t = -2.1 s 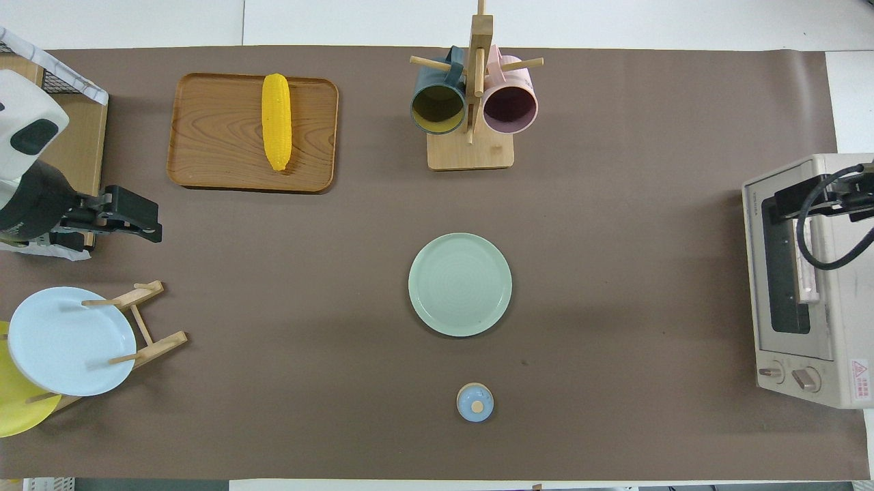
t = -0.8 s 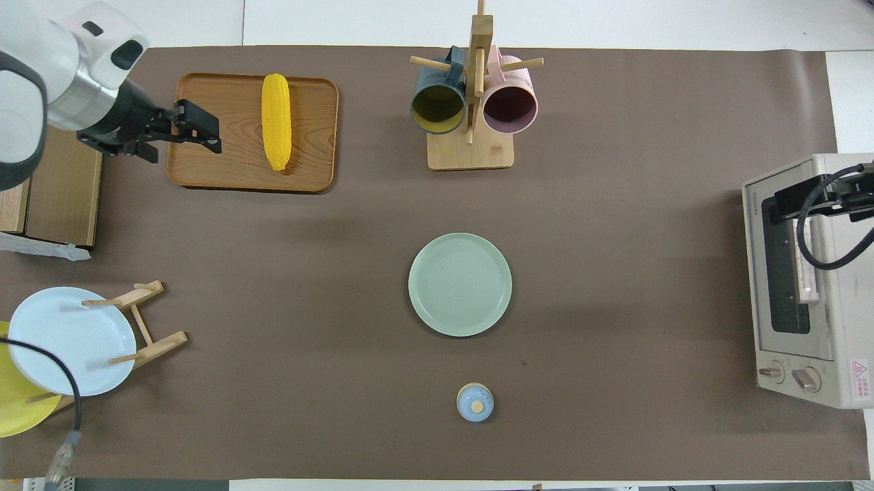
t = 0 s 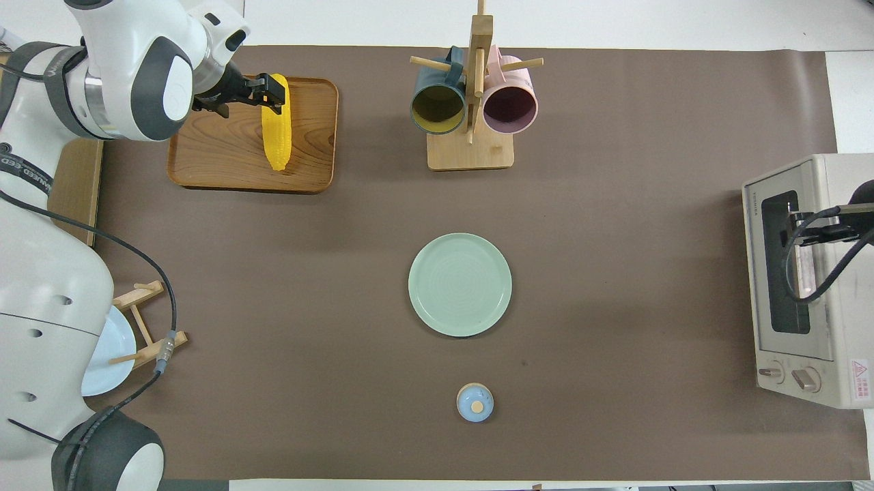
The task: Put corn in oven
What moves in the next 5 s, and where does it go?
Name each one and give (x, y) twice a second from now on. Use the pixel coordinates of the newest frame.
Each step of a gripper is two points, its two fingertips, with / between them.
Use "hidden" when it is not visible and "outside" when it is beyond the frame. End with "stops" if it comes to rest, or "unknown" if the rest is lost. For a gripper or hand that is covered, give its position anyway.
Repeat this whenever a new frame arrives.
yellow corn cob: (277, 121) (277, 121) (277, 121) (277, 121) (277, 121) (279, 136) (389, 254) (450, 292) (459, 289) stops
toaster oven door with glass window: (787, 259) (787, 259) (787, 259) (777, 260) (761, 261) (723, 263) (712, 266) stops
robot's left gripper: (274, 104)/(225, 108) (286, 109)/(240, 113) (294, 111)/(248, 114) (296, 111)/(259, 113) (290, 113)/(264, 115) (291, 125)/(261, 129) (404, 234)/(373, 238) (465, 280)/(436, 282) (468, 276)/(440, 278) (477, 269)/(429, 274) (414, 216)/(360, 226)
robot's right gripper: (804, 237)/(787, 238) (806, 262)/(806, 262) (816, 268)/(815, 268) (813, 269)/(813, 269) (760, 266)/(760, 266) (679, 260)/(678, 260) (662, 261)/(662, 262) (644, 262)/(643, 262) (638, 245)/(633, 246) (643, 242)/(616, 245) (607, 236)/(578, 239)

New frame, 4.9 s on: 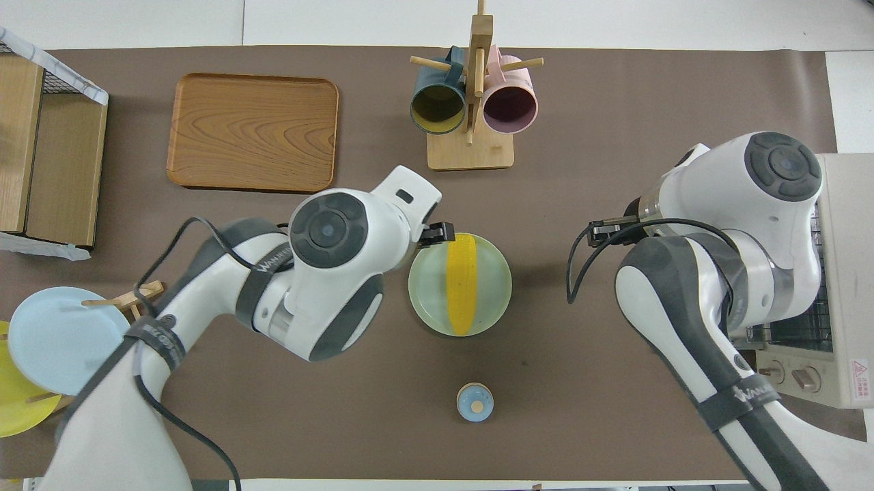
yellow corn cob: (462, 284) (462, 284) (462, 284) (464, 282) (470, 278) (517, 259) (624, 250) (728, 256) hidden hidden hidden
pale green plate: (460, 284) (460, 284) (461, 284) (463, 282) (468, 279) (516, 260) (628, 249) (727, 254) hidden hidden hidden
robot's left gripper: (431, 228)/(378, 237) (313, 170)/(256, 182) (234, 171)/(171, 188) (216, 194)/(149, 208) (203, 213)/(132, 222) (206, 235)/(135, 241) (214, 238)/(144, 243) (214, 235)/(144, 240) (213, 233)/(143, 239) (210, 225)/(139, 231) (211, 227)/(140, 232)
robot's right gripper: (619, 237)/(590, 240) (486, 257)/(456, 258) (425, 261)/(396, 261) (423, 267)/(399, 268) (418, 283)/(416, 283) (455, 264)/(454, 264) (585, 239)/(583, 239) (673, 253)/(672, 254) (705, 249)/(703, 250) (742, 260)/(741, 261) (744, 269)/(740, 269)

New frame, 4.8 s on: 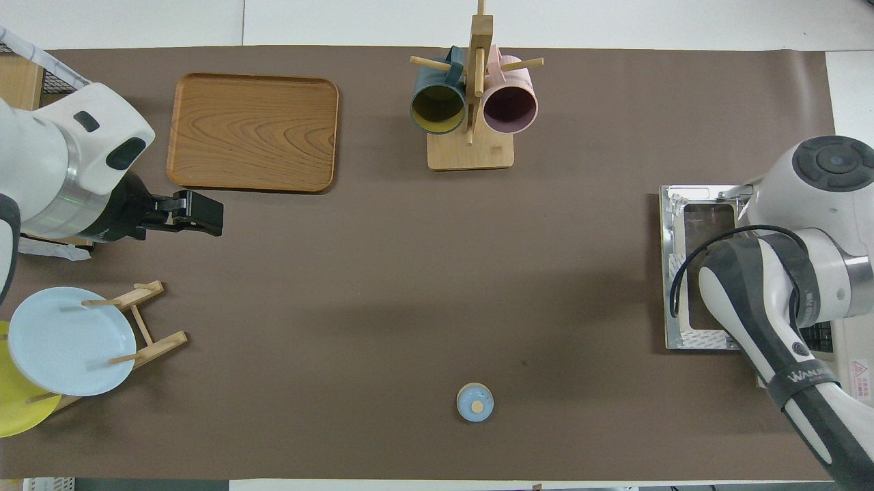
toaster oven door with glass window: (709, 267) (709, 267) (709, 267) (709, 267) (709, 267) (709, 267) (709, 267) (709, 267) hidden (781, 259) (784, 259)
robot's right gripper: (742, 266)/(740, 266) (757, 265)/(734, 271) (735, 248)/(712, 255) (663, 257)/(662, 257) (648, 271)/(648, 271) (646, 276)/(645, 276) (652, 274)/(651, 274) (658, 275)/(658, 275) (682, 261)/(682, 261) (760, 251)/(760, 252) (802, 258)/(801, 258)

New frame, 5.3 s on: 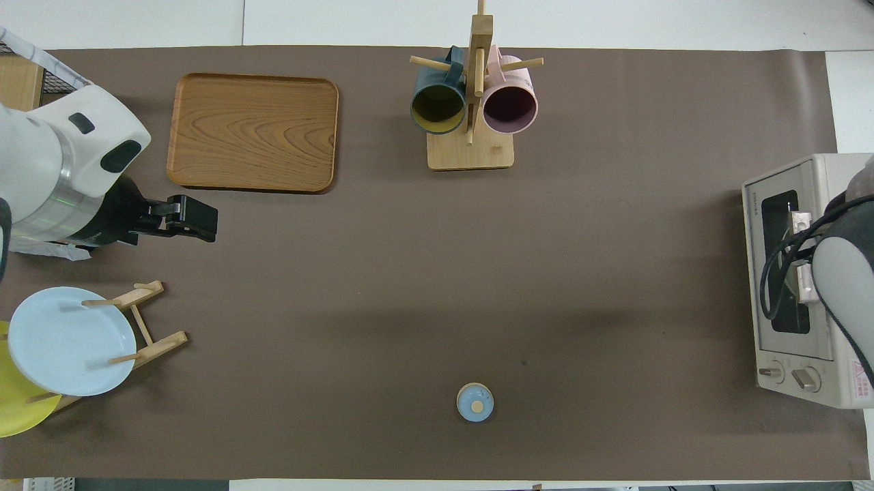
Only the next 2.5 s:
robot's right gripper: (810, 254)/(800, 257) (842, 231)/(778, 249) (844, 226)/(770, 240) (838, 227)/(762, 239) (847, 226)/(770, 237) (837, 222)/(763, 230)

